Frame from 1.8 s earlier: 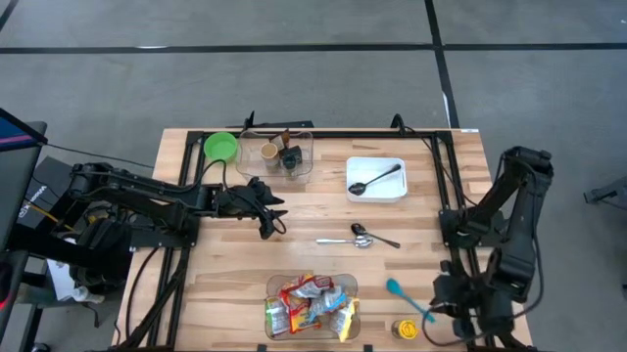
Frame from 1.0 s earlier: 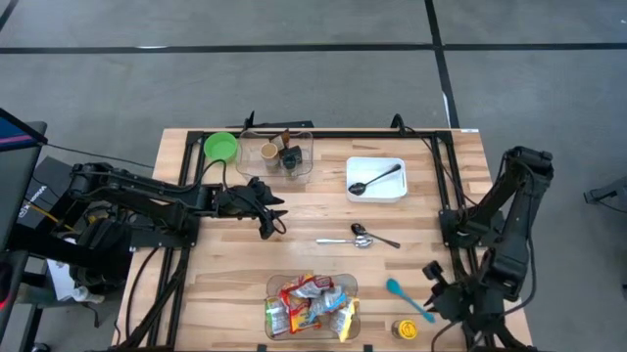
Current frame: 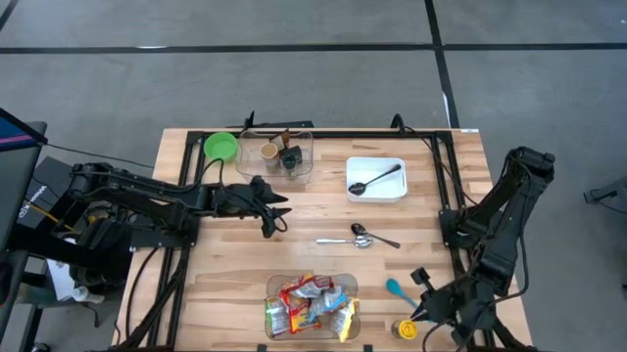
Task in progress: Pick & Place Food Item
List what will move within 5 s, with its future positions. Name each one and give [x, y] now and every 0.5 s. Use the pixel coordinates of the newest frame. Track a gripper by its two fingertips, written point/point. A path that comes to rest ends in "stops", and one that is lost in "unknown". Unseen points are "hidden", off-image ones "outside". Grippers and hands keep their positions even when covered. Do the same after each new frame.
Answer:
robot's right gripper: [413, 320]/[412, 319] [393, 304]/[393, 303] [418, 314]/[416, 312] [414, 310]/[409, 305] [419, 314]/[409, 305] [419, 315]/[409, 306] [418, 307]/[410, 299] [418, 313]/[409, 305] [423, 318]/[407, 305] [414, 318]/[400, 305] [418, 328]/[403, 314]

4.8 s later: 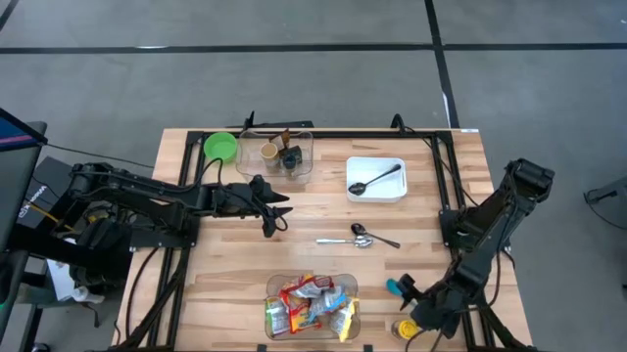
robot's right gripper: [415, 325]/[401, 310] [419, 331]/[403, 315] [425, 336]/[402, 315] [421, 339]/[398, 318] [414, 342]/[391, 322] [410, 344]/[387, 324] [410, 344]/[389, 326] [407, 343]/[391, 330] stops

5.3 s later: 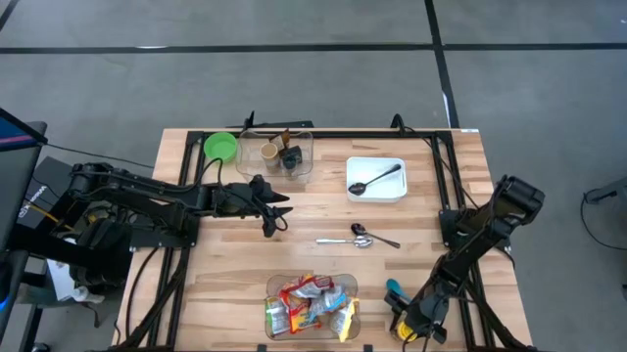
jar with yellow lid: [404, 330] [395, 310] [386, 290] [374, 270] [366, 254] [363, 249] [361, 246] [361, 245] [361, 245] [359, 242] [347, 228]
robot's right gripper: [405, 344]/[391, 332] [397, 330]/[383, 317] [385, 307]/[375, 292] [368, 283]/[362, 267] [358, 269]/[354, 252] [353, 261]/[350, 245] [352, 260]/[349, 244] [352, 259]/[349, 243] [352, 259]/[349, 243] [350, 256]/[348, 240] [337, 241]/[336, 226]

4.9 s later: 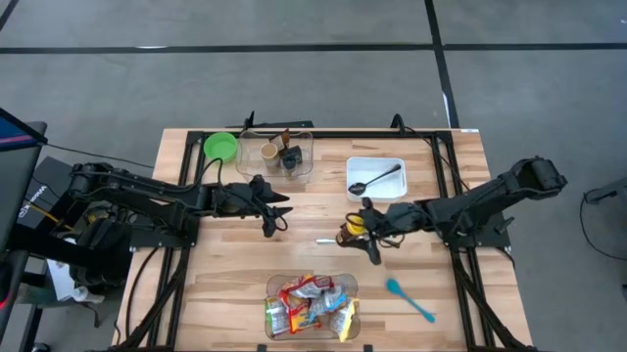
jar with yellow lid: [352, 230] [330, 222] [320, 215] stops
robot's left gripper: [289, 199]/[292, 208] [290, 199]/[293, 207] [291, 198]/[294, 207] [291, 198]/[294, 207] [291, 198]/[294, 207] [295, 194]/[298, 202] [298, 194]/[300, 202] [299, 211]/[300, 221] [306, 210]/[307, 224] [306, 203]/[309, 222] [311, 200]/[314, 219]
robot's right gripper: [342, 243]/[341, 228] [321, 233]/[321, 218] [310, 228]/[309, 214] stops

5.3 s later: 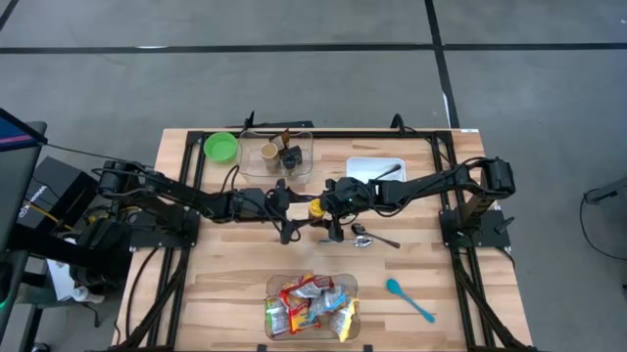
robot's left gripper: [311, 201]/[314, 220] [311, 199]/[314, 223] [318, 197]/[323, 221] [319, 199]/[323, 223] [322, 200]/[325, 223] [323, 202]/[324, 223] [323, 205]/[325, 224] stops

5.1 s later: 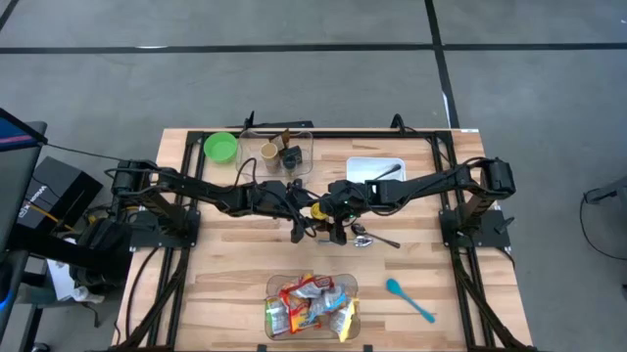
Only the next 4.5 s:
jar with yellow lid: [319, 215] [319, 215] [319, 215] [319, 215] [307, 201] [289, 180] [269, 154] [249, 128] [256, 132] [256, 137]
robot's left gripper: [324, 208]/[325, 221] [324, 207]/[325, 221] [324, 207]/[325, 220] [323, 207]/[324, 220] [320, 199]/[322, 212] [291, 170]/[298, 183] [260, 136]/[271, 145] [247, 121]/[258, 129] [252, 126]/[262, 134] [255, 131]/[263, 141]
robot's right gripper: [315, 228]/[316, 214] [315, 227]/[315, 213] [321, 230]/[321, 209] [331, 229]/[330, 207] [353, 222]/[352, 199] stops

